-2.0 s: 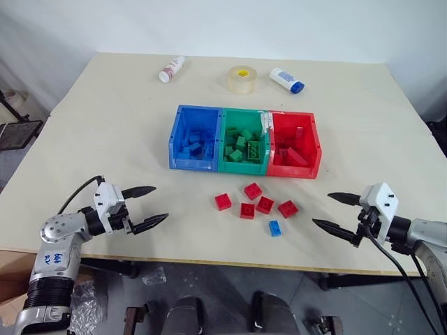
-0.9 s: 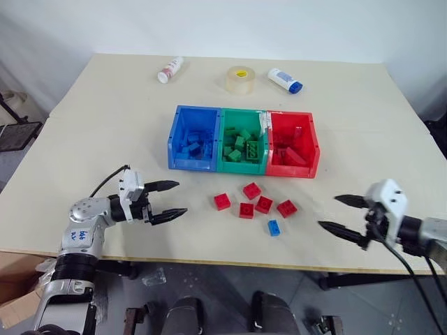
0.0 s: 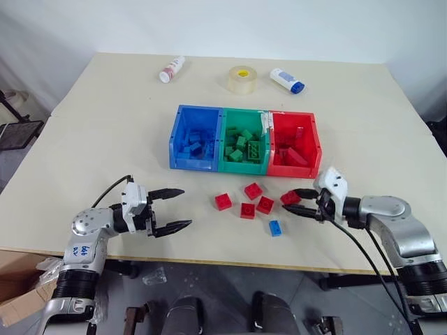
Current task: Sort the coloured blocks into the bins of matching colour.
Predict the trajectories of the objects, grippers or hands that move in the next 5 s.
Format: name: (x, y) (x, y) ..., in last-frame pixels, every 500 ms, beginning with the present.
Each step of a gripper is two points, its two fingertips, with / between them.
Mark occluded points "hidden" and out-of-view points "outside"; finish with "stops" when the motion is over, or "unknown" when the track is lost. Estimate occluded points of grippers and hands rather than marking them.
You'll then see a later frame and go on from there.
red square block: (291, 198) (285, 140) (283, 142) (281, 142) (283, 142) (283, 142) (281, 142) hidden (280, 141) stops
blue block: (275, 228) (272, 228) (271, 227) (270, 226) (271, 226) (268, 216) (242, 173) (184, 140) (184, 147) stops
left gripper: (185, 191)/(193, 221) (191, 189)/(198, 218) (193, 187)/(199, 216) (194, 187)/(199, 216) (195, 192)/(199, 222) (194, 197)/(199, 227) (196, 192)/(201, 222) (196, 190)/(202, 220) (193, 190)/(199, 220) (190, 192)/(194, 223) (176, 191)/(180, 223)
right gripper: (291, 191)/(281, 206) (304, 115)/(284, 130) (315, 153)/(297, 176) (327, 197)/(316, 228) (290, 210)/(283, 231) (264, 210)/(261, 224) (243, 162)/(236, 177) (202, 119)/(190, 136) (241, 154)/(231, 181) (295, 196)/(286, 224) (270, 189)/(261, 213)

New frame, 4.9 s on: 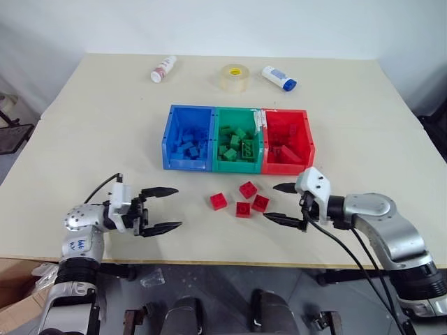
red square block: (261, 203) (261, 203) (284, 145) (283, 135) (276, 139) stops
red square block: (243, 209) (243, 209) (242, 210) (241, 210) (240, 210) (242, 210) (243, 210) (243, 212) (270, 156) (283, 152) (284, 155)
left gripper: (179, 191)/(183, 223) (163, 192)/(168, 226) (154, 190)/(161, 223) (152, 190)/(159, 223) (153, 193)/(159, 226) (159, 195)/(164, 228) (162, 198)/(168, 232) (164, 198)/(170, 231) (167, 194)/(173, 228) (170, 192)/(175, 226) (174, 190)/(179, 222)
right gripper: (272, 187)/(263, 214) (259, 196)/(253, 210) (287, 138)/(274, 150) (301, 135)/(287, 153) (318, 183)/(306, 210) (279, 189)/(270, 219) (245, 190)/(239, 216) (238, 202)/(235, 219) (268, 147)/(258, 161) (288, 155)/(274, 178) (292, 178)/(279, 204)

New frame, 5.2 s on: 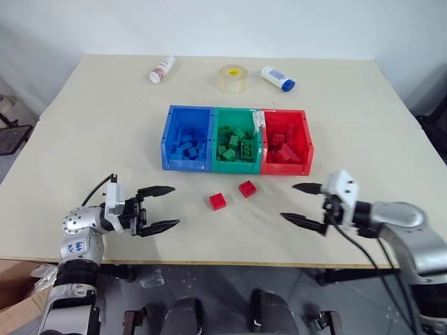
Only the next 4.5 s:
blue block: (185, 147) (185, 147) (186, 147) (185, 147) (184, 147) (190, 146) (195, 146) (198, 145) (195, 145) (194, 145)
red square block: (278, 140) (278, 140) (279, 140) (278, 140) (277, 137) (284, 138) (289, 138) stops
red square block: (283, 155) (283, 155) (284, 155) (282, 156) (281, 155) (288, 156) (293, 158) stops
red square block: (247, 188) (250, 185) (252, 180) (280, 137) (272, 147) (278, 148) (284, 149) stops
red square block: (217, 202) (218, 201) (219, 201) (217, 202) (217, 202) (221, 201) (225, 201) (241, 188) (282, 146) (288, 142)
left gripper: (175, 188)/(180, 221) (176, 193)/(181, 226) (176, 198)/(181, 232) (184, 191)/(189, 223) (172, 201)/(177, 234) (169, 202)/(177, 234) (220, 184)/(229, 211) (242, 180)/(247, 193) (282, 134)/(291, 151) (287, 114)/(303, 139)
right gripper: (292, 186)/(280, 214) (266, 179)/(256, 198) (254, 176)/(246, 187) (293, 119)/(270, 140) (308, 184)/(299, 211) (310, 182)/(300, 210) (301, 182)/(291, 210) (312, 181)/(297, 208) (334, 175)/(311, 199) (330, 175)/(307, 198)

